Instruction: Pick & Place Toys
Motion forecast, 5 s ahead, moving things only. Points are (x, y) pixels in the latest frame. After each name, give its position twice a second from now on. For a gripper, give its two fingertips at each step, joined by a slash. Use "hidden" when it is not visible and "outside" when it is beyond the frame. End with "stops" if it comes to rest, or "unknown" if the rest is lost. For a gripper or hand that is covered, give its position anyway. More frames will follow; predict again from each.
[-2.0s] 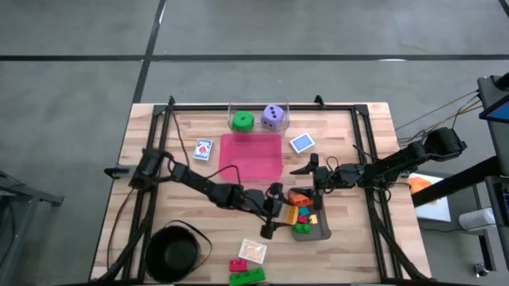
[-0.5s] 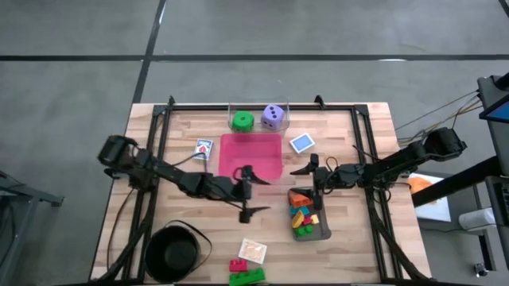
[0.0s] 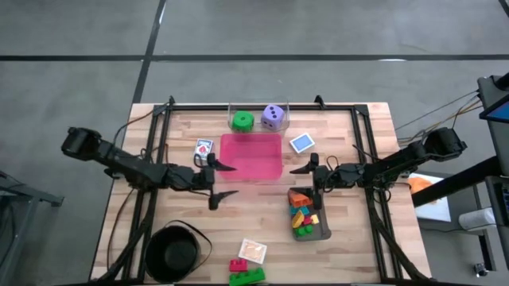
robot's left gripper: (237, 170)/(238, 192) (228, 169)/(230, 189) (228, 169)/(230, 189) (227, 165)/(231, 185) (215, 151)/(227, 165) (202, 146)/(216, 157) (207, 153)/(219, 166) (225, 187)/(227, 206) (235, 209)/(232, 231) (241, 231)/(234, 255) (238, 246)/(231, 269)
robot's right gripper: (290, 188)/(290, 173) (282, 183)/(284, 167) (287, 172)/(291, 158) (287, 173)/(291, 159) (269, 172)/(274, 157) (261, 180)/(264, 164) (271, 197)/(271, 180) (271, 197)/(272, 180) (273, 202)/(273, 184) (275, 208)/(274, 190) (277, 214)/(276, 196)

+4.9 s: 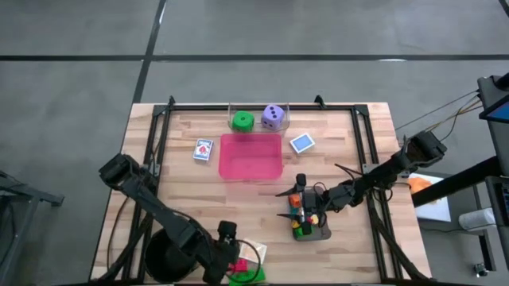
long green toy brick: (247, 276) (247, 276) (247, 276) (247, 276) (247, 276) (247, 276) (247, 276) (247, 276) (247, 276) (247, 276) (248, 266)
pink-red toy brick: (238, 265) (238, 265) (238, 265) (238, 265) (238, 261) (238, 253) (237, 252) (237, 251) (237, 251) (237, 250) (235, 235)
robot's left gripper: (239, 244)/(233, 267) (238, 251)/(230, 274) (240, 255)/(232, 278) (239, 252)/(233, 275) (238, 242)/(234, 264) (236, 222)/(234, 243) (236, 227)/(234, 249) (239, 254)/(234, 278) (239, 259)/(235, 282) (238, 262)/(234, 284) (237, 244)/(235, 267)

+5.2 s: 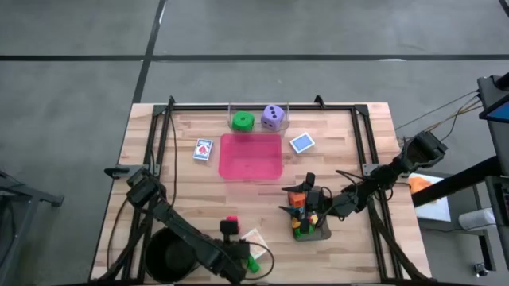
long green toy brick: (248, 260) (248, 256) (248, 253) (246, 247) (245, 241) (249, 231) (250, 205) (261, 192) (280, 195) (299, 200) (302, 204)
orange and white card deck: (254, 244) (256, 242) (257, 241) (255, 236) (253, 231) stops
robot's left gripper: (238, 233)/(237, 254) (243, 226)/(237, 245) (251, 233)/(240, 247) (244, 234)/(239, 240) (239, 229)/(235, 234) (247, 227)/(245, 234) (248, 199)/(247, 207) (254, 181)/(254, 188) (268, 183)/(268, 190) (296, 196)/(295, 203) (299, 199)/(297, 208)
robot's right gripper: (279, 206)/(282, 189) (279, 206)/(282, 189) (279, 207)/(282, 190) (280, 208)/(282, 191) (280, 208)/(282, 191) (280, 208)/(282, 191) (277, 209)/(279, 191) (286, 190)/(289, 172) (301, 169)/(305, 152) (307, 162)/(312, 146) (306, 163)/(310, 147)

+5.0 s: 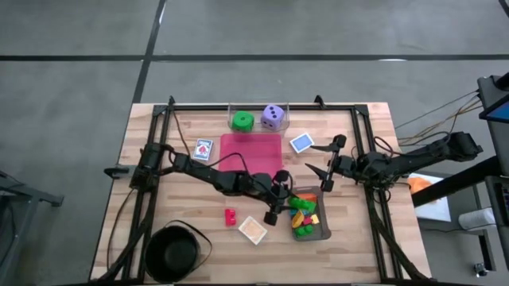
long green toy brick: (302, 204) (318, 214) stops
robot's left gripper: (299, 199)/(297, 208) (298, 199)/(295, 210) (295, 200)/(292, 212) (264, 197)/(261, 209) (243, 200)/(240, 211) (239, 197)/(234, 216) (234, 205)/(225, 224) (233, 206)/(222, 222) (237, 209)/(224, 223) (235, 211)/(223, 223) (230, 212)/(226, 216)

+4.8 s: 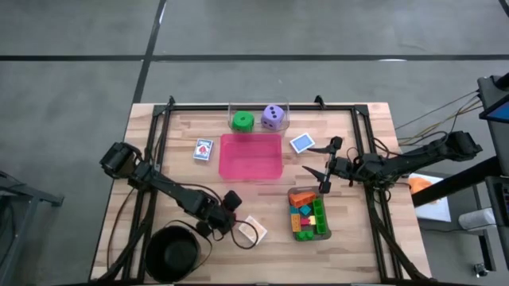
pink-red toy brick: (231, 217) hidden hidden (267, 211) (290, 213) (299, 217) (299, 218) (304, 207) (304, 210) stops
robot's left gripper: (232, 212)/(225, 219) (228, 213)/(228, 214) (236, 209)/(236, 209) (271, 204)/(271, 205) (296, 207)/(295, 208) (301, 208)/(299, 212) (302, 200)/(298, 214) (304, 188)/(302, 204) (302, 188)/(300, 203) (297, 190)/(295, 205) (301, 189)/(300, 205)

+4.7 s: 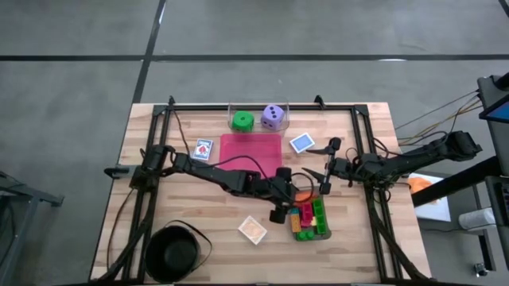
robot's left gripper: (299, 190)/(297, 205) (291, 183)/(290, 200) (249, 161)/(251, 177) (230, 152)/(235, 167) stops
robot's right gripper: (302, 168)/(306, 151) (301, 169)/(304, 153) (300, 166)/(304, 150) (290, 161)/(294, 146) (292, 157)/(294, 142) (294, 156)/(295, 142) (305, 139)/(304, 123) (305, 135)/(307, 120) (308, 143)/(308, 124) (306, 150)/(304, 131) (305, 150)/(300, 133)

